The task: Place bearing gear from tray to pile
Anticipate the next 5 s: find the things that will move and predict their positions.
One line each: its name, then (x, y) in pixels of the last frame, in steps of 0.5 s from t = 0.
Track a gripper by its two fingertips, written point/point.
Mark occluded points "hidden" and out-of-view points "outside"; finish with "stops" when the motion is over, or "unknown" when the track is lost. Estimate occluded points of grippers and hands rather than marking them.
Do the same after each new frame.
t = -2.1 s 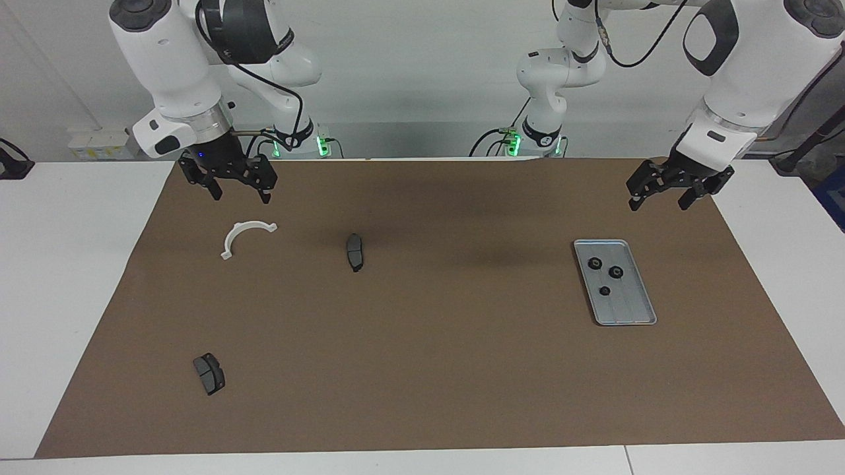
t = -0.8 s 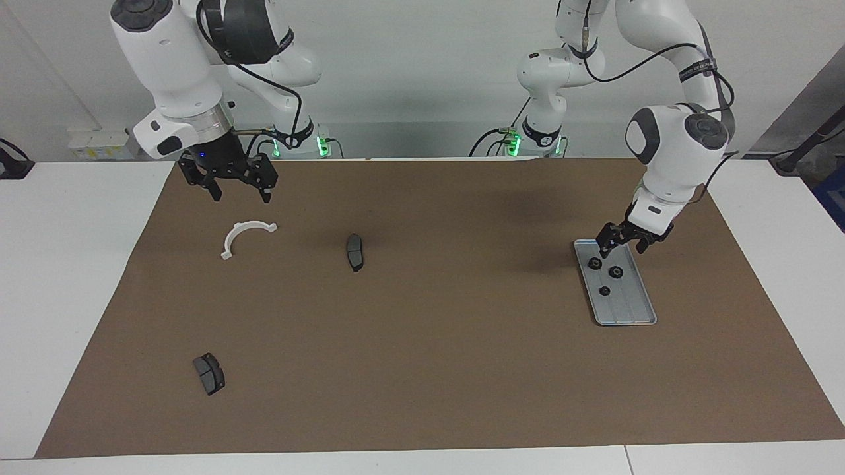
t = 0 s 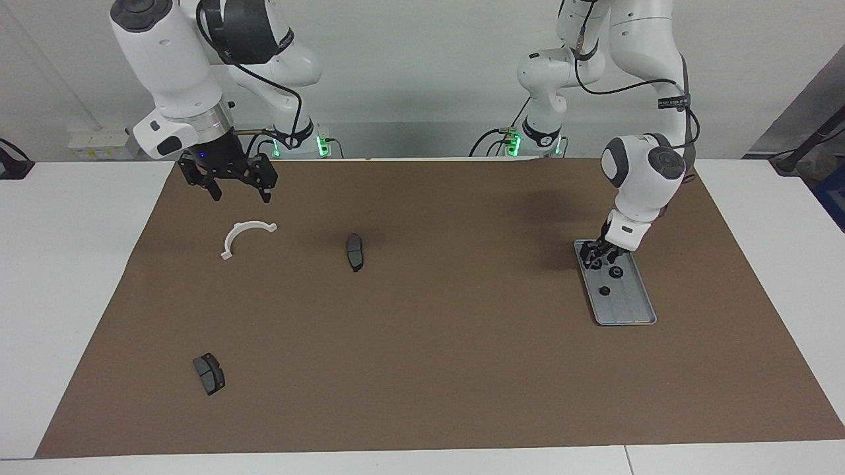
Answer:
black bearing gear: (594, 263) (594, 263) (595, 265) (565, 273) (478, 266) (451, 270) stops
robot's left gripper: (588, 268)/(610, 262) (588, 267)/(604, 262) (594, 268)/(605, 265) (561, 278)/(572, 275) (468, 268)/(480, 266) (445, 272)/(457, 271) (444, 276)/(477, 272) (557, 303)/(588, 293) (593, 300)/(622, 293) (594, 294)/(614, 289) (597, 293)/(609, 290)

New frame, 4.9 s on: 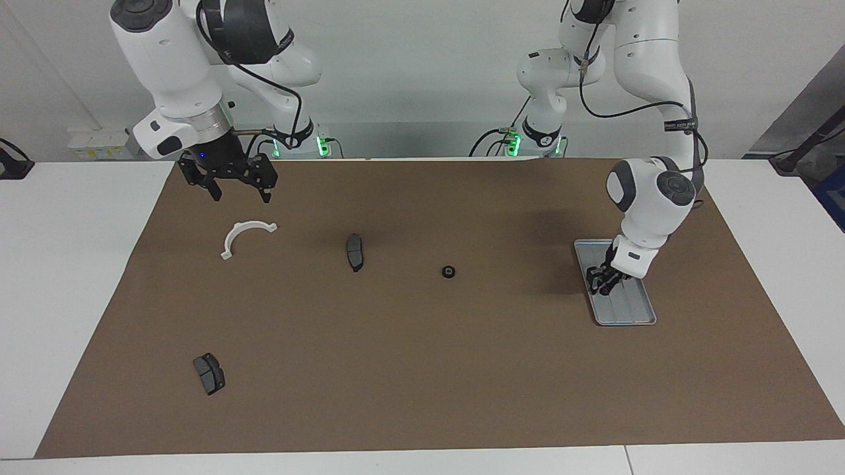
small black bearing gear: (605, 290) (602, 290) (611, 296) (612, 293) (576, 288) (569, 287) (573, 287) (578, 288) stops
robot's left gripper: (595, 293)/(610, 289) (600, 293)/(608, 291) (610, 297)/(618, 295) (612, 295)/(621, 293) (570, 289)/(579, 287) (565, 288)/(573, 286) (572, 289)/(580, 287) (577, 290)/(585, 287) stops
robot's right gripper: (219, 198)/(265, 199) (219, 198)/(265, 199) (219, 198)/(265, 199) (219, 198)/(265, 199) (219, 198)/(265, 199) (219, 198)/(265, 199) (219, 198)/(265, 199) (223, 199)/(268, 201) (339, 217)/(379, 218) (394, 247)/(430, 246) (421, 265)/(455, 263)

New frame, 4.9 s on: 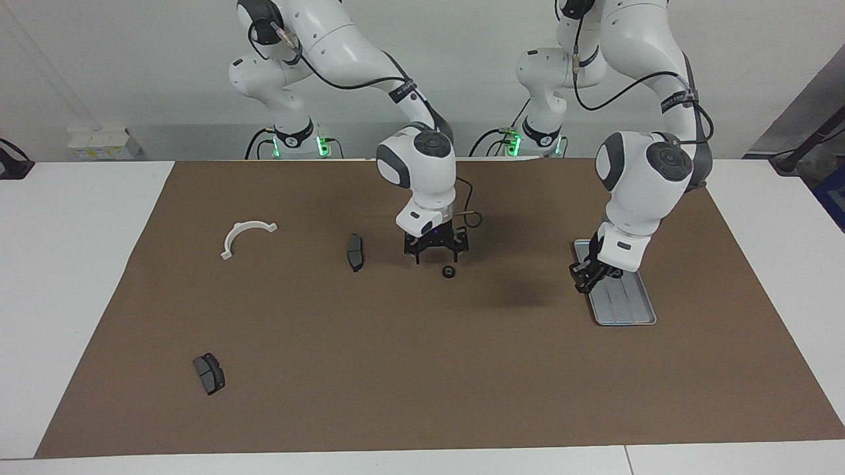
black bearing gear: (449, 272) (449, 272) (449, 272) (444, 276) (385, 287) (300, 300) (257, 300) (238, 298) stops
small black bearing gear: (582, 289) (582, 289) (581, 289) (574, 288) (520, 279) (459, 271) (447, 270) stops
robot's left gripper: (581, 290)/(590, 287) (581, 290)/(590, 287) (581, 290)/(589, 287) (576, 290)/(584, 287) (524, 283)/(533, 281) (446, 268)/(455, 267) (437, 269)/(467, 266) (557, 275)/(591, 265) (615, 277)/(649, 271) (604, 274)/(634, 267) (604, 274)/(624, 270)
robot's right gripper: (419, 263)/(454, 261) (430, 276)/(461, 274) (435, 277)/(459, 275) (444, 276)/(457, 275) (380, 290)/(395, 291) (286, 303)/(299, 305) (239, 301)/(252, 303) (223, 294)/(252, 296) (306, 272)/(344, 274) (395, 266)/(432, 269) (422, 276)/(456, 278)

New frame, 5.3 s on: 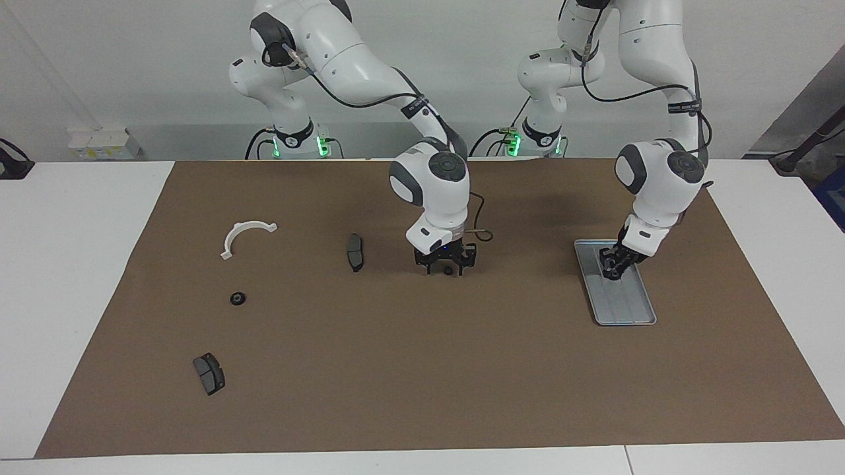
small black bearing gear: (448, 270) (448, 270) (420, 269) (357, 267) (292, 267) stops
black bearing gear: (613, 273) (609, 280) (551, 280) (480, 274) (446, 270) stops
robot's left gripper: (609, 275)/(620, 273) (626, 281)/(638, 278) (542, 284)/(553, 279) (462, 272)/(474, 269) (436, 270)/(455, 266) (484, 281)/(516, 270) (608, 255)/(644, 244) (643, 214)/(685, 205) (637, 214)/(680, 207) (634, 214)/(677, 207) (640, 210)/(683, 202)
robot's right gripper: (430, 273)/(459, 274) (441, 272)/(451, 272) (426, 274)/(435, 274) (344, 263)/(353, 264) (288, 267)/(297, 268) (288, 266)/(305, 265) (316, 258)/(354, 257) (386, 266)/(425, 263) (424, 278)/(460, 277) (430, 277)/(461, 275) (436, 274)/(449, 274)

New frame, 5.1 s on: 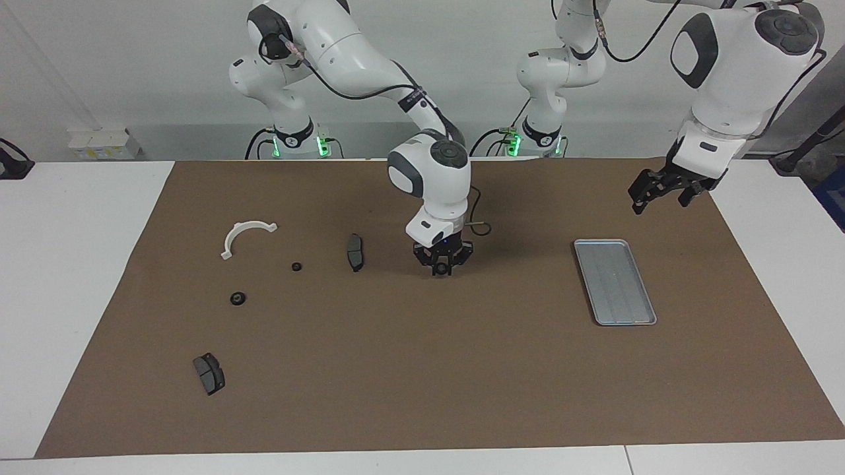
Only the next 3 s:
black bearing gear: (441, 269) (374, 278) (315, 299) (279, 325) (273, 340) stops
robot's right gripper: (434, 274)/(448, 274) (368, 282)/(383, 283) (302, 303)/(317, 305) (264, 333)/(278, 333) (251, 339)/(284, 341) (224, 283)/(269, 285) (200, 214)/(249, 217)

